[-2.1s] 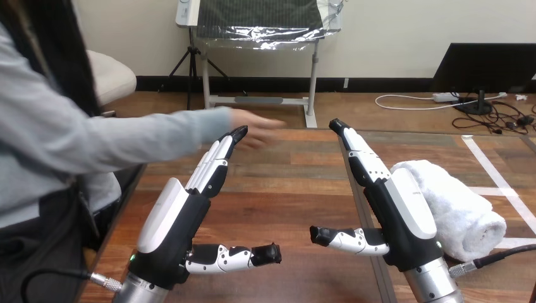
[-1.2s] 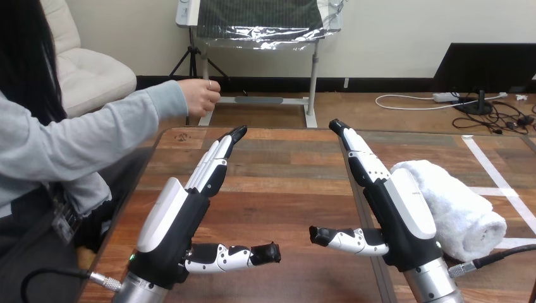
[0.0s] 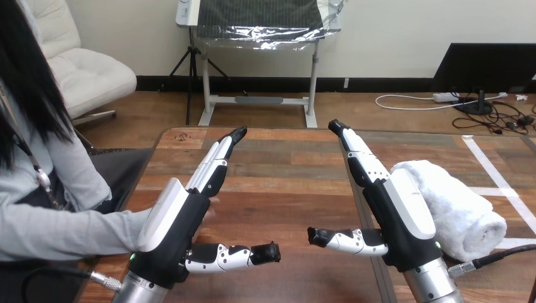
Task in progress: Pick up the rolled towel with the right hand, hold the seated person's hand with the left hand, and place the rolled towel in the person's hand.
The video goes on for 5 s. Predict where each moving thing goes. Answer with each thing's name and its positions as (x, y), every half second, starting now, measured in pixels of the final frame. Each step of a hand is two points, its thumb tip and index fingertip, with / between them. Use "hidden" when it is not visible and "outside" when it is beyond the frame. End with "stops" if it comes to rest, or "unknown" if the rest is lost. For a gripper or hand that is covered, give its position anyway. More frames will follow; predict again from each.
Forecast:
right robot hand: (309, 235)/(331, 122) (311, 232)/(334, 120) (317, 219)/(344, 114) (334, 191)/(374, 98) (359, 162)/(409, 82) (379, 133)/(434, 59) (386, 105)/(453, 28) (395, 93)/(461, 25) (402, 100)/(466, 44) (404, 121)/(467, 73) (407, 143)/(467, 103)
person's hand: (206, 195)/(209, 206) (210, 201)/(207, 211) stops

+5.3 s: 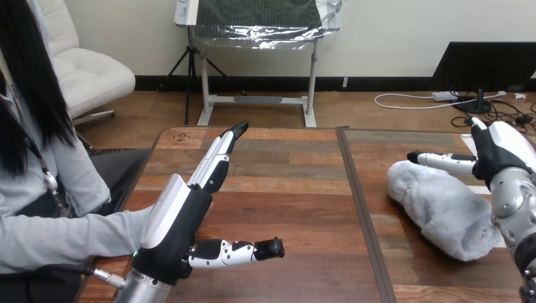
rolled white towel: (446, 209) (446, 209) (447, 209) (447, 210) (447, 211) (447, 211) (444, 214) (440, 217) (435, 217) (429, 214) (412, 205)
left robot hand: (282, 247)/(247, 123) (283, 247)/(248, 121) (283, 250)/(248, 122) (282, 251)/(247, 122) (283, 253)/(248, 120) (283, 255)/(247, 121) (280, 253)/(244, 118) (276, 254)/(241, 119) stops
right robot hand: (409, 157)/(467, 121) (399, 163)/(454, 129) (389, 175)/(439, 149) (389, 181)/(437, 163) (388, 184)/(437, 163) (388, 185)/(437, 165) (388, 187)/(434, 168) (391, 198)/(435, 174) (391, 204)/(434, 175) (387, 199)/(430, 171) (376, 185)/(421, 162)

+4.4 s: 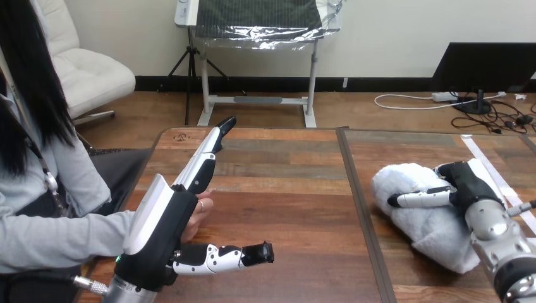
rolled white towel: (431, 215) (418, 208) (391, 192) (383, 182) (383, 164) (382, 158) stops
left robot hand: (272, 253)/(235, 118) (272, 254)/(236, 119) (275, 256)/(240, 121) (271, 257)/(241, 123) (261, 251)/(245, 128) (249, 239)/(242, 129) (234, 236)/(234, 134) (217, 239)/(223, 142) (198, 243)/(209, 151) (188, 244)/(201, 158) (179, 248)/(193, 168)
right robot hand: (389, 201)/(431, 172) (380, 189)/(425, 165) (358, 170)/(405, 151) (353, 159)/(402, 141) (356, 141)/(407, 122) (356, 135)/(409, 116) stops
person's hand: (211, 192)/(212, 204) (211, 193)/(211, 204) (215, 197)/(212, 212) (216, 200)/(212, 215) (216, 202)/(212, 215) (216, 202)/(212, 216) (216, 202)/(212, 216) (217, 202)/(213, 216) (220, 203)/(215, 218) (224, 208)/(218, 220) (227, 213)/(220, 223)

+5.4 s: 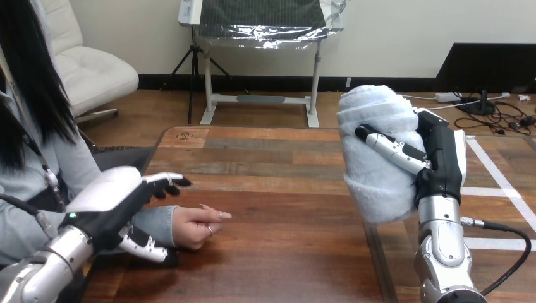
rolled white towel: (381, 153) (381, 153) (379, 150) (376, 147) (375, 147) (374, 146) (374, 146) (373, 146) (367, 154) (359, 163) (350, 172)
left robot hand: (176, 260)/(190, 182) (177, 268)/(187, 197) (181, 262)/(187, 199) (186, 260)/(185, 204) (186, 259)/(183, 206) (185, 258)/(181, 207) (187, 259)/(181, 208) (189, 261)/(184, 209) (192, 263)/(187, 211) (195, 265)/(190, 212) (203, 259)/(199, 205)
right robot hand: (356, 131)/(410, 113) (356, 130)/(410, 112) (354, 127)/(407, 109) (351, 125)/(404, 105) (350, 124)/(404, 105) (350, 123)/(403, 104) (349, 123)/(403, 104) (348, 124)/(401, 104) (340, 132)/(393, 110) (334, 141)/(384, 118) (325, 150)/(373, 125)
person's hand: (230, 216)/(221, 226) (234, 220)/(225, 229) (235, 219)/(226, 229) (237, 216)/(227, 227) (238, 213)/(229, 225) (240, 210)/(231, 223) (242, 211)/(234, 224) (243, 215)/(238, 229) (246, 219)/(243, 232) (249, 223)/(245, 235) (257, 212)/(266, 231)

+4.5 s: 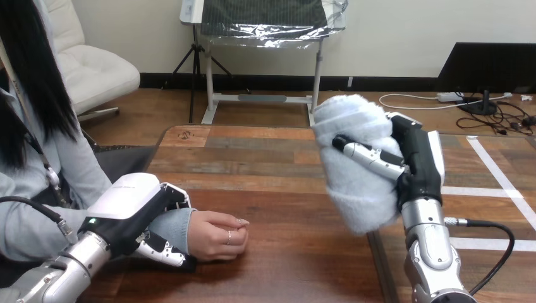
rolled white towel: (359, 163) (350, 172) (338, 182) (322, 192) (306, 204) (297, 214) (293, 222) stops
left robot hand: (195, 265)/(190, 212) (203, 259)/(199, 205) (210, 253)/(207, 199) (217, 249)/(213, 193) (223, 245)/(218, 188) (225, 243)/(220, 185) (226, 242)/(222, 183) (228, 241)/(223, 181) stops
right robot hand: (334, 141)/(384, 118) (325, 150)/(373, 125) (312, 160)/(358, 133) (293, 173)/(336, 141) (275, 186)/(316, 151) (264, 199)/(302, 158) (259, 210)/(294, 163) (258, 215)/(293, 164) (257, 216)/(293, 162) (260, 218)/(296, 162) (261, 216)/(297, 160)
person's hand: (249, 223)/(245, 235) (257, 212)/(266, 231) (263, 200)/(283, 228) (264, 189)/(292, 227) (266, 177)/(301, 226) (262, 167)/(301, 219) (253, 161)/(300, 213) (248, 152)/(295, 201) (246, 139)/(286, 183) (251, 141)/(285, 187) (252, 139)/(279, 187)

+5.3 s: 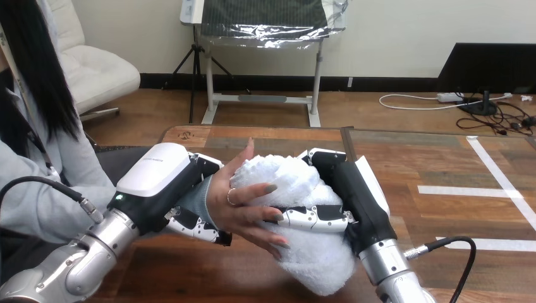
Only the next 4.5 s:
left robot hand: (231, 239)/(224, 177) (229, 240)/(224, 177) (232, 239)/(225, 177) (233, 239)/(226, 177) (233, 239)/(226, 177) (234, 240)/(227, 177) (234, 240)/(228, 176) (235, 240)/(229, 176) (241, 239)/(238, 162) (247, 237)/(249, 145)
right robot hand: (261, 214)/(298, 158) (261, 215)/(298, 158) (263, 215)/(299, 158) (264, 214)/(301, 157) (265, 214)/(302, 157) (266, 214)/(302, 157) (267, 215)/(298, 157) (269, 216)/(283, 156) (275, 206)/(285, 148) (283, 193)/(291, 139)
person's hand: (252, 138)/(276, 187) (258, 146)/(276, 186) (255, 161)/(280, 177) (255, 161)/(281, 176) (256, 162)/(282, 176) (256, 162)/(282, 176) (258, 163)/(284, 176) (261, 164)/(287, 179) (259, 164)/(285, 177) (257, 163)/(281, 174)

